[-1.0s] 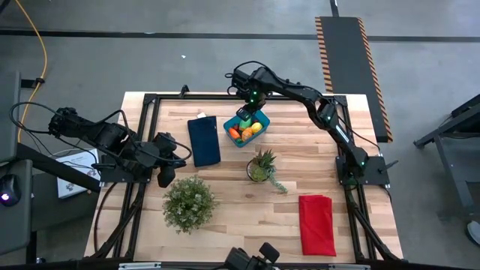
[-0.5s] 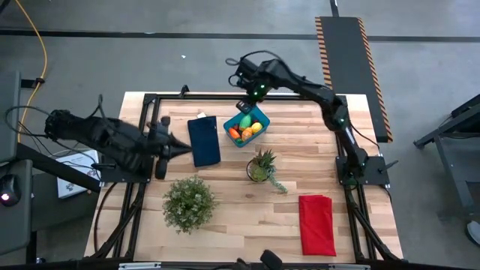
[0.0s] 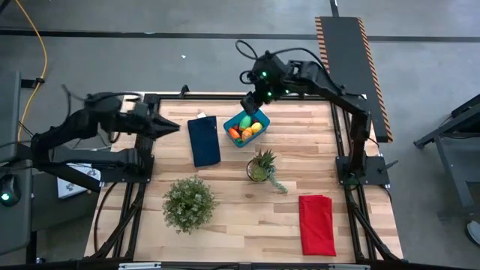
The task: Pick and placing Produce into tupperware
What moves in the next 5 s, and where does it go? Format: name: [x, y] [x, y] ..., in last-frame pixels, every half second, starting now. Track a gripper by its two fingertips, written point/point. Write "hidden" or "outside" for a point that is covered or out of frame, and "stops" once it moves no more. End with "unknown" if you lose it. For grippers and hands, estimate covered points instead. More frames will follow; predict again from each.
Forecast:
robot's left gripper: [181, 127]/[181, 128] [160, 122]/[160, 124] [173, 128]/[173, 129] [174, 127]/[174, 128] [185, 138]/[185, 139] [189, 150]/[189, 151] stops
robot's right gripper: [244, 103]/[248, 99] [240, 120]/[245, 116] [240, 140]/[244, 136] [251, 136]/[255, 131] [257, 132]/[261, 128] [253, 129]/[257, 125] [290, 119]/[290, 111] [295, 150]/[295, 141] [320, 161]/[314, 153] [320, 162]/[315, 155] [317, 165]/[313, 158]

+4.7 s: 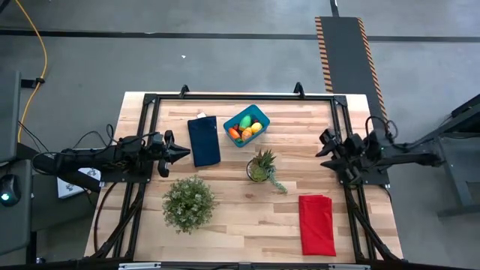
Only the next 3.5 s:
robot's right gripper: [319, 164]/[314, 156] [312, 161]/[309, 153] [301, 163]/[300, 156] [297, 170]/[296, 165] stops

